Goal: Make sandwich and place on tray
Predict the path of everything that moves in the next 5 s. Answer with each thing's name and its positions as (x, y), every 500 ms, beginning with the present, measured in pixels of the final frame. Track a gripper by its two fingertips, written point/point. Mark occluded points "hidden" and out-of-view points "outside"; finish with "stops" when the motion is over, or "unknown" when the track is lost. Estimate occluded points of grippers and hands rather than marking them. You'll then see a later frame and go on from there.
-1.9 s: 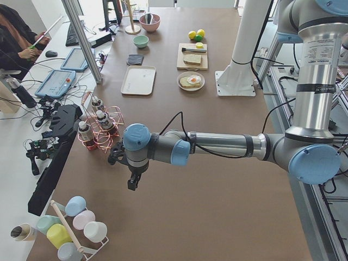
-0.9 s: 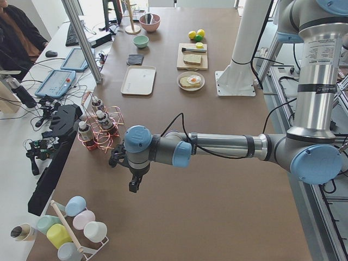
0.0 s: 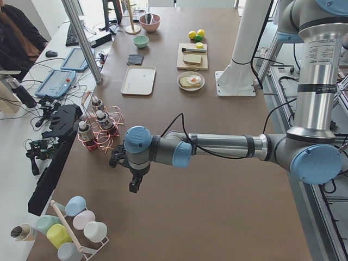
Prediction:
robot's left gripper: (137, 189)/(145, 170) (136, 187)/(143, 169) (136, 187)/(144, 169) (137, 188)/(145, 169) (136, 187)/(144, 169) (135, 186)/(143, 167) (133, 180)/(142, 162) (130, 159)/(141, 143) (123, 138)/(135, 124) (121, 126)/(133, 113) (125, 116)/(133, 101)
robot's right gripper: (175, 4)/(174, 0) (175, 4)/(174, 1) (175, 5)/(174, 1) (176, 4)/(175, 1) (176, 4)/(174, 1) (175, 4)/(174, 1) (175, 5)/(174, 1) (171, 3)/outside (166, 0)/outside (165, 1)/outside (162, 4)/(160, 1)

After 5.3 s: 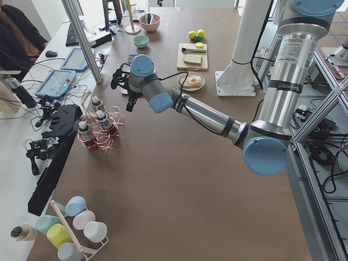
robot's left gripper: (130, 109)/(136, 94) (142, 100)/(145, 86) (150, 97)/(152, 83) (151, 95)/(152, 81) stops
robot's right gripper: (160, 8)/(159, 6) (160, 18)/(160, 17) (169, 28)/(169, 28) (177, 39)/(177, 38) (185, 46)/(184, 44) (190, 52)/(189, 50) (192, 55)/(191, 54) (193, 56)/(192, 55) (193, 57)/(192, 56) (192, 56)/(192, 56) (190, 52)/(190, 52)

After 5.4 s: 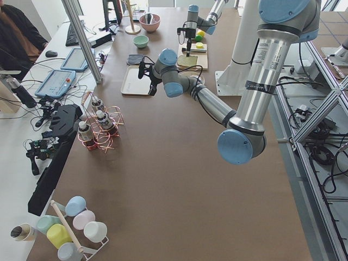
plain bread slice: (187, 61) (188, 68) (189, 73) (190, 76) (190, 78) hidden hidden (190, 80) stops
robot's left gripper: (150, 94)/(151, 81) (149, 95)/(151, 81) (149, 95)/(150, 82) (148, 95)/(150, 81) (148, 93)/(150, 80) (152, 90)/(153, 76) (161, 86)/(162, 74) (173, 87)/(174, 75) (181, 89)/(181, 82) (187, 92)/(187, 86) (189, 94)/(189, 89)
robot's right gripper: (187, 58)/(187, 58) (188, 66)/(188, 66) (188, 73)/(188, 73) (191, 75)/(191, 75) (189, 72)/(189, 72) (183, 62)/(184, 63) (171, 51)/(173, 51) (164, 44)/(165, 42) (163, 41)/(164, 38) stops

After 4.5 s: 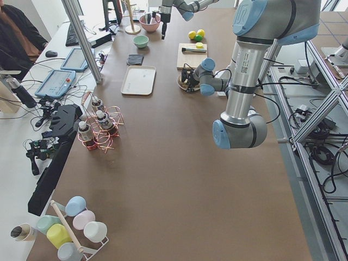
plain bread slice: (190, 80) (190, 80) (189, 79) (189, 76) (188, 74) (179, 71) (168, 67) (156, 64) (146, 69) (136, 73) (133, 76)
white plate with egg toast: (191, 81) (191, 81) (191, 80) (190, 78) (189, 75) (181, 72) (169, 69) (157, 66) (148, 70) (138, 74) (135, 77)
robot's left gripper: (186, 92)/(186, 86) (189, 94)/(189, 89) (190, 94)/(191, 90) (191, 92)/(191, 92) (190, 88)/(190, 87) (186, 81)/(186, 80) (177, 74)/(177, 74) (164, 76)/(164, 76) (149, 80)/(149, 79) (141, 83)/(140, 83) (141, 86)/(141, 86)

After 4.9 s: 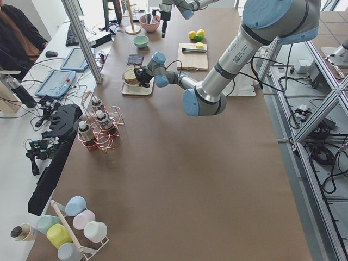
robot's left gripper: (140, 87)/(140, 86) (143, 87)/(142, 85) (141, 87)/(138, 76) (136, 86)/(136, 74) (128, 89)/(130, 77) (122, 102)/(125, 88) (127, 127)/(134, 113) (131, 156)/(141, 140) (127, 194)/(140, 176) (135, 193)/(147, 175) (140, 192)/(151, 173)
robot's right gripper: (163, 39)/(164, 36) (162, 37)/(163, 35) (162, 35)/(163, 33) (158, 32)/(159, 30) (155, 30)/(156, 27) (160, 26)/(160, 23) (166, 16)/(165, 11) (173, 8)/(171, 2) (177, 3)/outside (181, 5)/(179, 0) (182, 6)/(180, 1)

